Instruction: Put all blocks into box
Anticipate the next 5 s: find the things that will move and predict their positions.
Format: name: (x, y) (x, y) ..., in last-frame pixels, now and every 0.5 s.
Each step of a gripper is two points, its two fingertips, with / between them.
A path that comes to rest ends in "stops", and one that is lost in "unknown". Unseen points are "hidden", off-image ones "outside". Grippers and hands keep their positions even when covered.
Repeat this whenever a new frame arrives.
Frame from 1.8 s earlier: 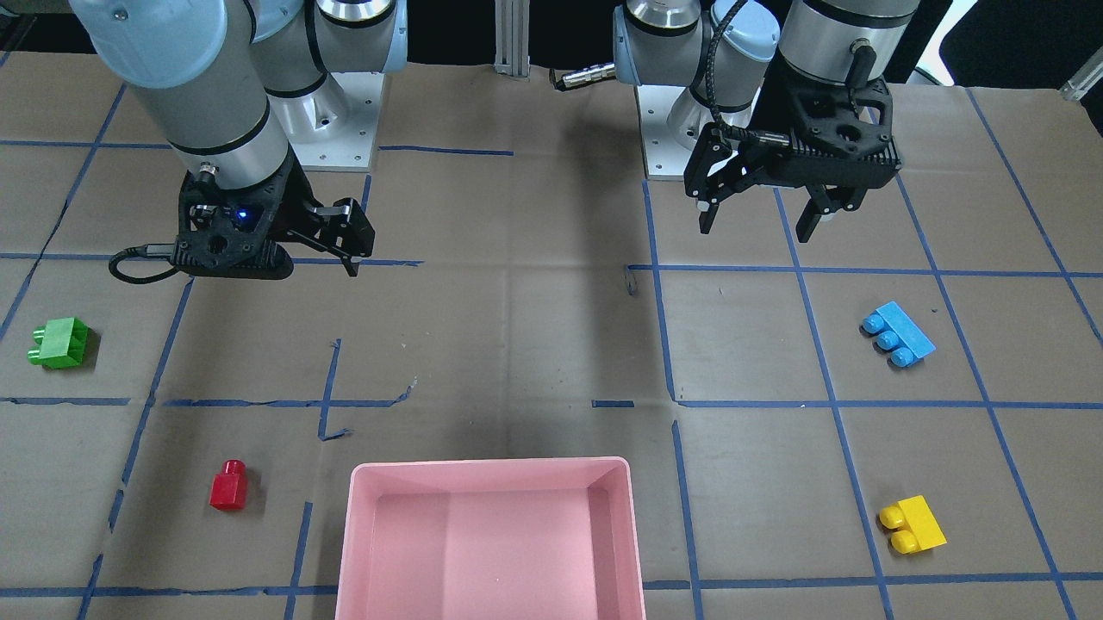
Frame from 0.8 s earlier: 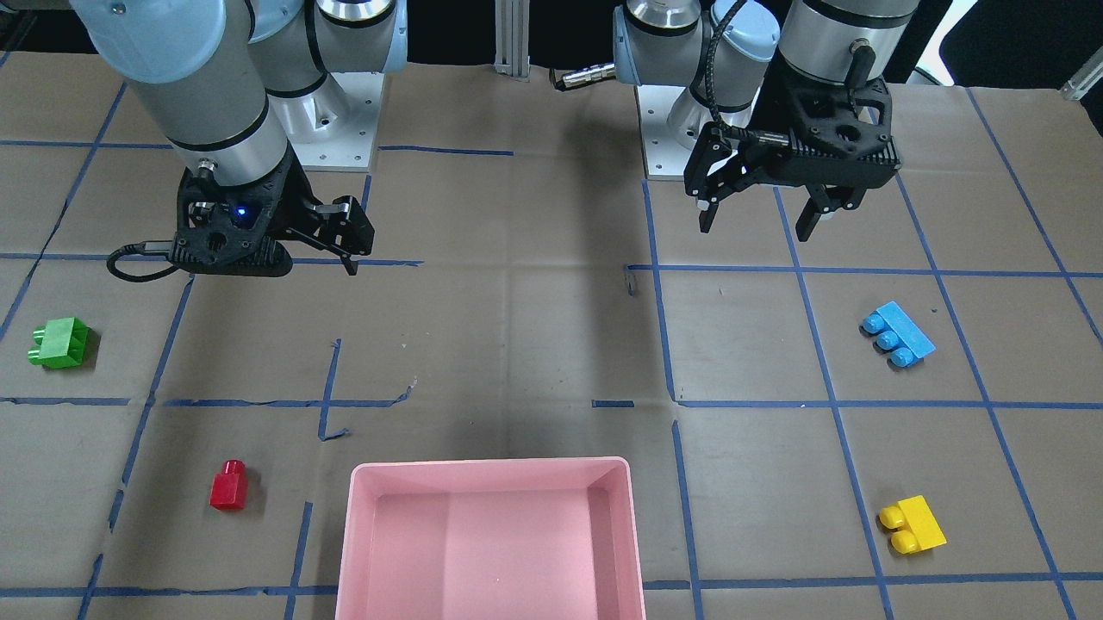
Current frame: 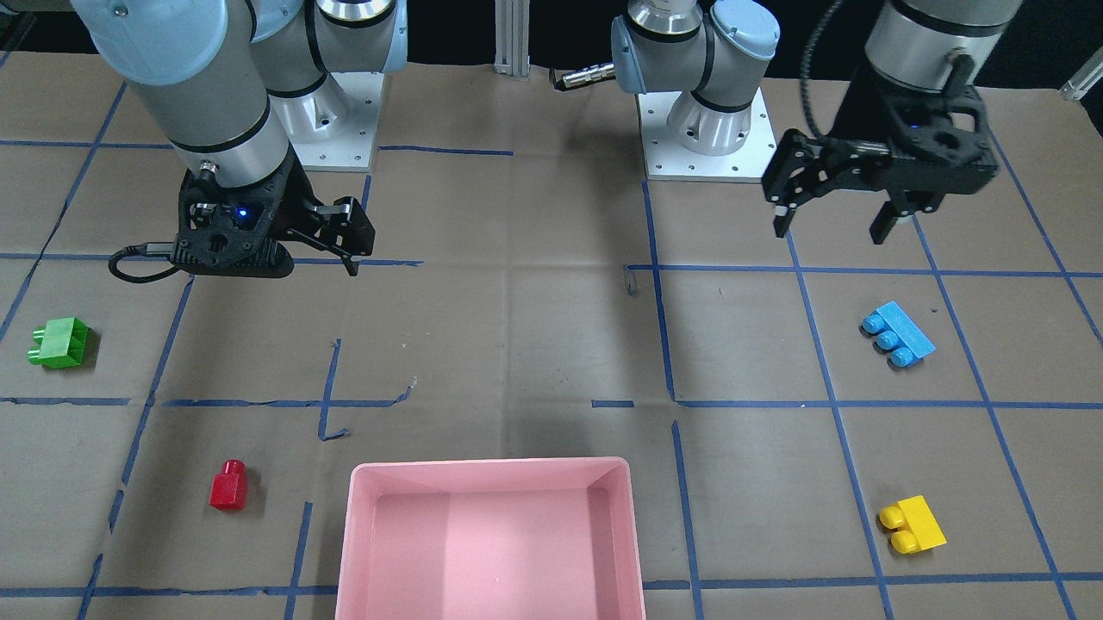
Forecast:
robot's left gripper: (871, 241)/(783, 235) (1035, 214)/(959, 225) (1075, 190)/(1020, 212) (1016, 200)/(974, 228) (992, 240)/(953, 268) (972, 289)/(934, 317) (950, 319)/(915, 346) (931, 330)/(896, 356) (925, 336)/(890, 362) stops
robot's right gripper: (353, 268)/(271, 264) (351, 269)/(270, 266) (254, 277)/(167, 282) (63, 282)/outside (58, 320)/outside (68, 331)/outside (70, 340)/(4, 347) (84, 346)/(19, 353) (90, 345)/(27, 353) (84, 344)/(32, 352) (71, 340)/(27, 349)

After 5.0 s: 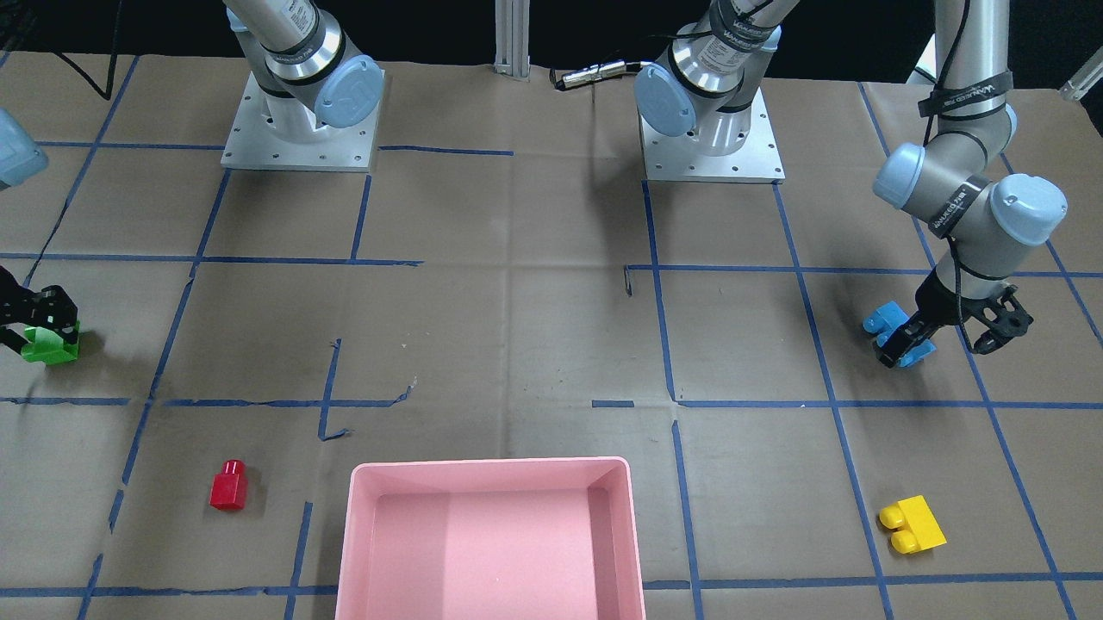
green block: (50, 343) (66, 389) (82, 436) (155, 487) (341, 549) (527, 611) (527, 611) (527, 611) (527, 611) (527, 611) hidden
blue block: (898, 334) (901, 332) (904, 329) (922, 323) (971, 311) (1019, 298) (921, 348) (795, 410) (611, 498) (545, 555) (550, 556)
robot's left gripper: (917, 340)/(885, 363) (913, 342)/(886, 362) (914, 340)/(890, 357) (928, 337)/(904, 355) (981, 335)/(954, 352) (1027, 319)/(990, 333) (956, 355)/(904, 361) (803, 440)/(744, 441) (612, 507)/(554, 505) (568, 552)/(514, 549) (580, 571)/(501, 567)
robot's right gripper: (71, 340)/(27, 349) outside (2, 404)/outside (238, 492)/(172, 504) (476, 562)/(416, 576) (521, 565)/(437, 587) (452, 543)/(360, 564) (231, 465)/(127, 478) (190, 468)/(99, 474) (240, 499)/(163, 505) (274, 479)/(204, 485)

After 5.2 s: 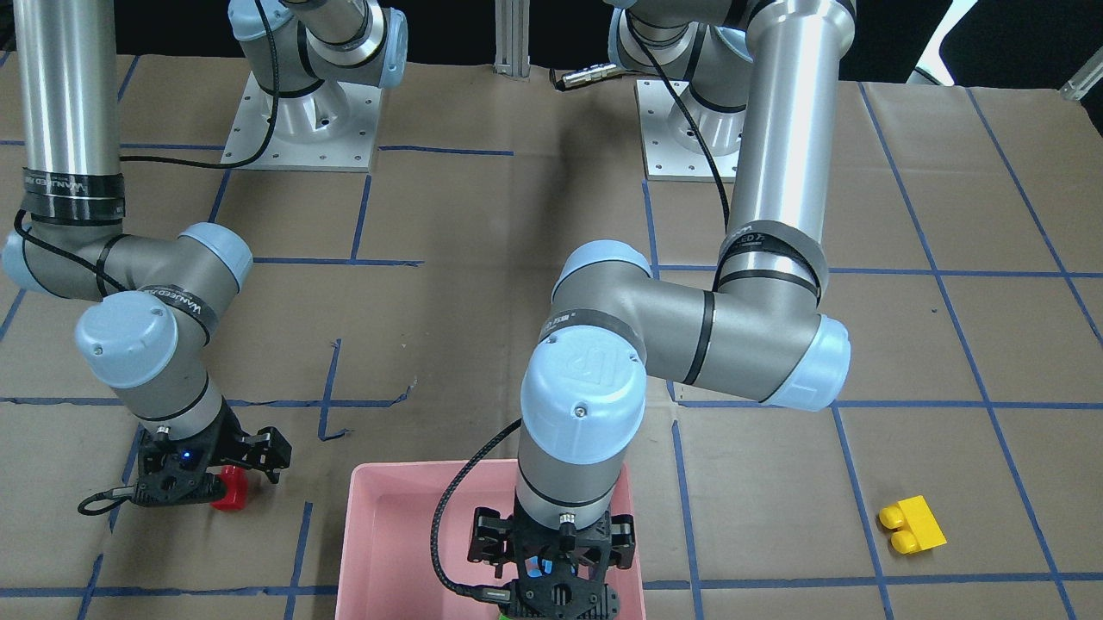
red block: (229, 486) (229, 487) (280, 492) (356, 498) (433, 504) (446, 516) (426, 530) (411, 531) (402, 508) stops
yellow block: (912, 524) (912, 524) (912, 524) (912, 524) (912, 524) (912, 524) (912, 524) (913, 523) (915, 520) (931, 518) (888, 535)
robot's left gripper: (590, 572)/(505, 569) (733, 545)/(642, 553) (925, 481)/(850, 509) (1053, 464)/(1001, 502) (1000, 485)/(961, 529) (953, 492)/(915, 533) (942, 507)/(905, 546) (926, 505)/(892, 541) (918, 505)/(890, 535) (931, 503)/(906, 529) (987, 497)/(958, 524)
robot's right gripper: (275, 476)/(206, 482) (271, 479)/(202, 484) (246, 481)/(219, 484) (230, 476)/(198, 480) (400, 472)/(369, 473) (530, 521)/(501, 524) (544, 521)/(493, 526) (552, 514)/(475, 522) (502, 459)/(418, 467) (421, 273)/(328, 286) (369, 189)/(285, 196)

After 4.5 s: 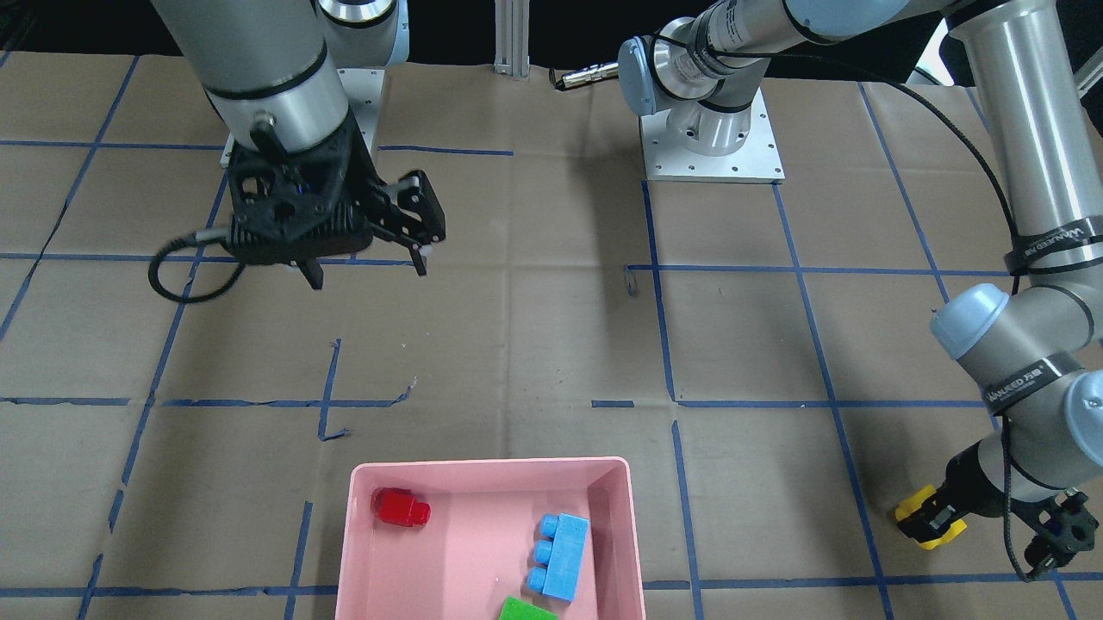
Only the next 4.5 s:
yellow block: (931, 518) (888, 535) (844, 551) (733, 556) (622, 561) (530, 559) (495, 545) stops
robot's left gripper: (931, 503)/(906, 529) (987, 497)/(958, 524) (854, 525)/(806, 542) (643, 518)/(589, 524) (581, 548)/(531, 553) (598, 544)/(519, 551) (697, 459)/(612, 467) (791, 341)/(708, 341) (791, 275)/(710, 273) (792, 269)/(710, 267)
robot's right gripper: (421, 273)/(328, 286) (369, 189)/(285, 196) (362, 169)/(280, 175) stops

